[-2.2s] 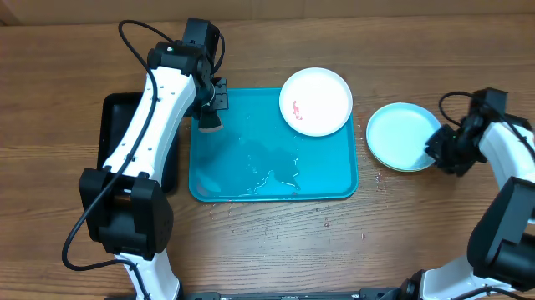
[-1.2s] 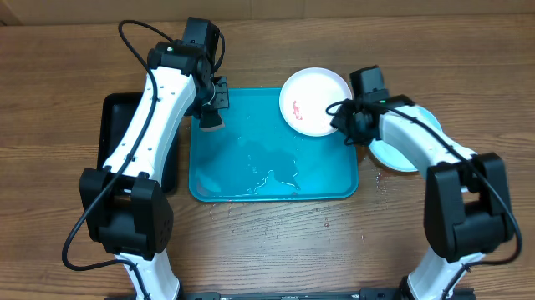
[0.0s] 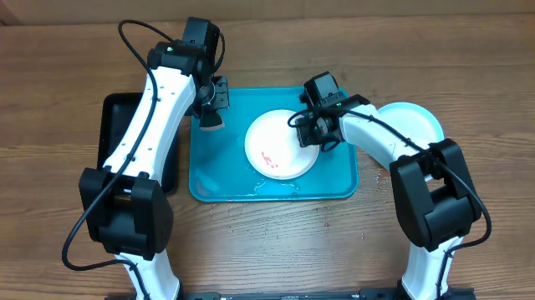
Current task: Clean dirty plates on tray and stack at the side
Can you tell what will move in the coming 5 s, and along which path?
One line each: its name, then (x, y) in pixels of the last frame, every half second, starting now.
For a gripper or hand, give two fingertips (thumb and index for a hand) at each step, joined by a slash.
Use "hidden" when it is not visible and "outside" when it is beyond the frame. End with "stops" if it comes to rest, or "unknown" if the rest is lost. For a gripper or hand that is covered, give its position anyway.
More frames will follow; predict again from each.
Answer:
white plate: (282, 144) (275, 144) (270, 144) (267, 143) (265, 143) (261, 148) (257, 149) (254, 156) stops
green and pink sponge: (211, 119) (220, 123) (228, 127) (234, 130) (240, 134) (238, 154) (239, 147) (245, 165) (235, 153) (250, 156) (232, 160)
robot's left gripper: (212, 107)/(212, 107) (216, 105)/(216, 105) (235, 126)/(235, 126) (252, 138)/(252, 138) (250, 129)/(250, 129) (237, 146)/(237, 146) (242, 131)/(242, 131) (247, 162)/(247, 162) (243, 139)/(243, 139) (253, 158)/(253, 158) (222, 148)/(222, 148)
robot's right gripper: (302, 137)/(317, 134) (310, 149)/(310, 149) (303, 155)/(303, 155) (300, 155)/(300, 155) (298, 155)/(299, 155) (296, 158)/(296, 158) (292, 160)/(292, 160) stops

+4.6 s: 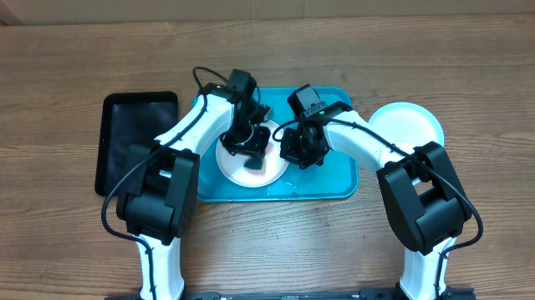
white plate: (252, 152) (251, 153) (251, 154) (272, 131) (293, 108) (316, 101) (342, 105) (366, 110) (385, 123) (405, 136) (405, 136)
green and pink sponge: (255, 158) (227, 160) (262, 151) (242, 141) (222, 131) (214, 127) (214, 127) (208, 128) (179, 128) (150, 129) (144, 141)
robot's left gripper: (262, 153)/(262, 153) (223, 154)/(223, 154) (268, 142)/(268, 142) (209, 116)/(209, 116) (212, 117)/(213, 117) (212, 117)/(213, 117) (212, 117)/(213, 117) (212, 117)/(213, 117) (201, 117)/(201, 117) (148, 117)/(148, 117) (129, 143)/(135, 141)
robot's right gripper: (289, 160)/(289, 160) (288, 161)/(288, 161) (288, 161)/(288, 161) (296, 161)/(296, 161) (344, 122)/(344, 122) (343, 110)/(343, 110) (345, 114)/(345, 114) (427, 127)/(427, 127) (437, 157)/(438, 158) (399, 144)/(426, 164) (341, 134)/(378, 146)

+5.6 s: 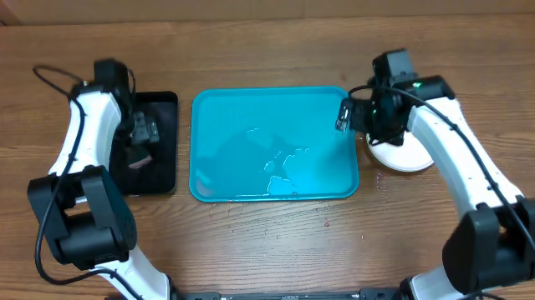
robot's left gripper: (107, 149)/(148, 140) (130, 74)/(180, 72) (131, 75)/(181, 73) (132, 75)/(181, 74) (132, 75)/(181, 73) (132, 75)/(181, 73) (132, 75)/(181, 73) (114, 70)/(171, 66) (100, 132)/(156, 126) (139, 169)/(185, 168) (147, 176)/(191, 175)
robot's right gripper: (339, 125)/(377, 134) (380, 99)/(431, 106) (403, 115)/(460, 117) (386, 134)/(435, 126) (371, 172)/(413, 164) (365, 176)/(407, 166) stops

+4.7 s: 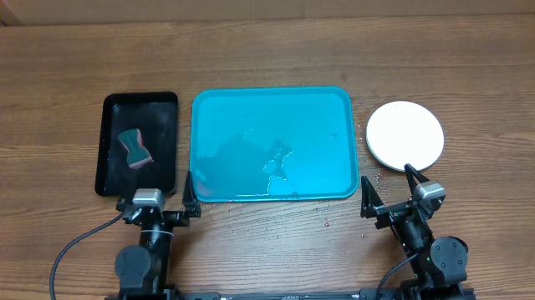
white plate: (405, 136) (405, 136) (405, 136) (405, 136) (405, 136) (405, 136) (407, 135) (393, 122) (295, 94) (265, 116) (234, 138)
hand on the right: outside outside outside outside outside outside (434, 142)/(452, 132) (423, 116)/(432, 104) (333, 104)/(324, 88) (331, 100)/(325, 84) (330, 97)/(326, 80)

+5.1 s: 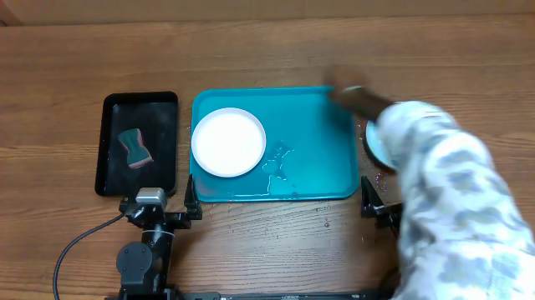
light blue plate: (404, 137) (364, 136) (324, 135) (318, 122) (320, 106) (321, 93) stops
yellow plate: hidden hidden (395, 138) (395, 138) (395, 138) (394, 140) (382, 147) (328, 150) (305, 161) (321, 172) (322, 174)
hand on the right: (329, 96)/(326, 79) (332, 113)/(326, 97) (335, 130)/(325, 115) (339, 120)/(334, 105) (342, 103)/(346, 88) (359, 99)/(368, 83) (405, 135)/(406, 120) (348, 144)/(343, 127) (327, 149)/(320, 132) (334, 145)/(334, 125) (313, 100)/(319, 83)

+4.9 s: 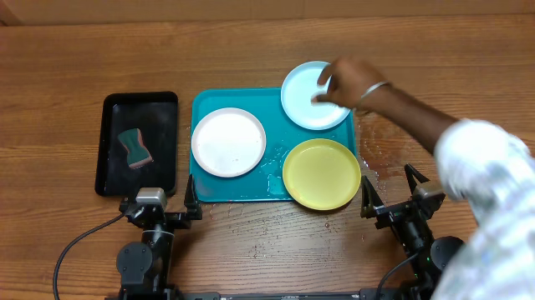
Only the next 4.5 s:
cup of red sauce: hidden hidden hidden hidden hidden (226, 276) (231, 247) (230, 243) (229, 238) (228, 233)
small wooden spoon: hidden hidden hidden hidden hidden (242, 277) (240, 239) (239, 231) (239, 223) (238, 215)
hand on the right: (313, 100)/(319, 83) outside outside outside outside (279, 227)/(273, 207) (250, 232)/(251, 223) (248, 221)/(247, 213) (245, 211)/(244, 203) (243, 200)/(240, 193)
hand on the left: outside outside outside outside outside (251, 283)/(196, 262) (253, 249)/(202, 238) (253, 244)/(201, 234) (253, 238)/(199, 230) (252, 232)/(197, 227)

